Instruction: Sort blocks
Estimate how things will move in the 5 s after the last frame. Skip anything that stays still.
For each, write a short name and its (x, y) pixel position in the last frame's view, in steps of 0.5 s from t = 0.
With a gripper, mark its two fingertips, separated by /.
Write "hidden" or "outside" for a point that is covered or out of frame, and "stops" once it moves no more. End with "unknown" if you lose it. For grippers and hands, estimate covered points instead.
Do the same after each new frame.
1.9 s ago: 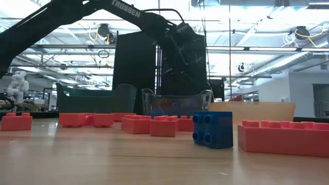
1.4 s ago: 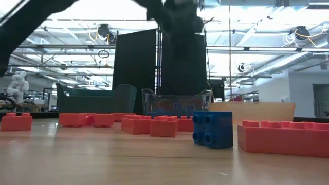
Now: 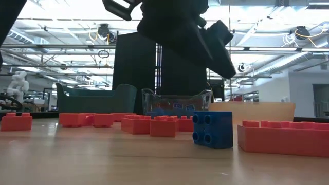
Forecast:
blue square brick: (213, 129) (213, 129) (213, 129) (209, 123) (195, 108) (181, 93) (173, 87) (176, 97) (178, 107) stops
robot's left gripper: (227, 74)/(204, 63) (223, 103)/(200, 96) (221, 140)/(207, 140) (215, 130)/(212, 129) (198, 52)/(201, 51) (174, 80)/(177, 79) (170, 88)/(175, 88) (184, 76)/(190, 70) outside (106, 44)/(110, 36) (54, 80)/(58, 72)

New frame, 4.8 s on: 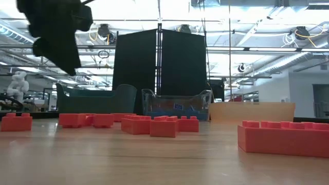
small orange brick: (16, 122) (16, 122) (10, 123) (5, 120) (5, 120) (5, 120) (5, 120) (7, 117) (39, 97) (150, 40) (189, 35)
robot's left gripper: (74, 74)/(79, 67) (28, 93)/(31, 88) (23, 112)/(24, 114) (35, 123)/(39, 124) (36, 106)/(46, 104) outside/(16, 78) outside/(11, 105) outside (32, 98)/(41, 96) (155, 39)/(161, 34) (190, 33)/(194, 28)

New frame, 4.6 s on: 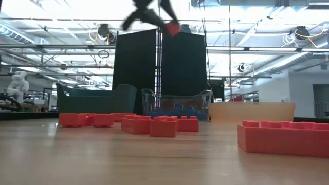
small orange brick: (172, 28) (193, 37) (216, 51) (223, 69) (222, 82) (224, 91) (228, 111) (229, 119) stops
robot's left gripper: (172, 32)/(178, 27) (193, 35)/(197, 31) (219, 51)/(223, 47) (226, 72)/(231, 69) (222, 82)/(226, 81) (223, 84)/(228, 82) (226, 82)/(233, 80) (241, 15)/(245, 8) (229, 40)/(228, 27) (201, 87)/(201, 81) (199, 89)/(204, 82)

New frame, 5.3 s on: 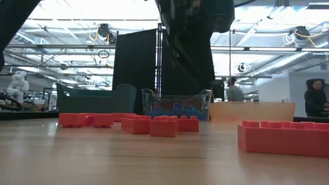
orange brick: (188, 124) (188, 124) (188, 123) (188, 123) (188, 123) (193, 117) (205, 95) (228, 50) (232, 56) (232, 75) (235, 83)
robot's left gripper: (206, 87)/(209, 81) (196, 92)/(195, 86) (189, 117)/(189, 119) (188, 111)/(187, 113) (190, 108)/(193, 111) (173, 130)/(173, 132) (209, 91)/(213, 89) (222, 54)/(228, 51) (235, 58)/(241, 53) (232, 77)/(238, 73) (236, 92)/(242, 87)

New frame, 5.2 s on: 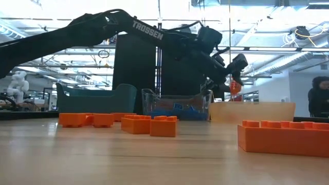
blue square brick: (178, 109) (184, 109) (186, 115) stops
orange brick: (235, 87) (258, 120) stops
long orange brick: (285, 139) (285, 139) (285, 139) (285, 139) (285, 139) (285, 139) (285, 139) (283, 139) (281, 138) (279, 138) (231, 138)
robot's left gripper: (235, 92)/(244, 86) (244, 84)/(259, 70) (234, 57)/(249, 48) (251, 68)/(262, 55) (268, 64)/(289, 41) (224, 58)/(232, 42) outside outside outside outside outside
robot's right gripper: outside outside outside outside outside outside outside outside outside outside (186, 119)/(186, 119)

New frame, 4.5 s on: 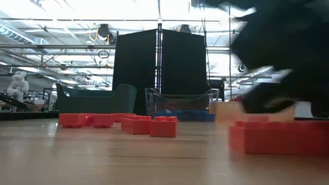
long orange brick: (279, 138) (231, 138) (231, 138) (231, 138) (231, 138) (231, 138) (231, 138) (231, 138) (226, 137) (202, 134) (202, 134)
orange brick: (136, 125) (136, 125) (136, 125) (136, 125) (136, 125) (136, 125) (136, 125) (136, 125) (131, 125) (107, 124) (106, 124)
orange brick: (164, 127) (164, 127) (164, 127) (164, 127) (164, 127) (164, 127) (164, 127) (164, 127) (162, 126) (153, 124) (155, 123)
upside-down orange brick: hidden (261, 127) (261, 127) (261, 127) (242, 126) (222, 125) (201, 123) (189, 122) stops
long upside-down orange brick: hidden hidden hidden hidden hidden hidden hidden hidden (278, 133) (225, 126) (225, 126)
robot's right gripper: outside (186, 119)/(186, 119) (285, 22)/(285, 22) outside outside (207, 115)/(207, 115) outside outside (251, 167)/(251, 167) (162, 106)/(162, 106) (208, 37)/(208, 37)

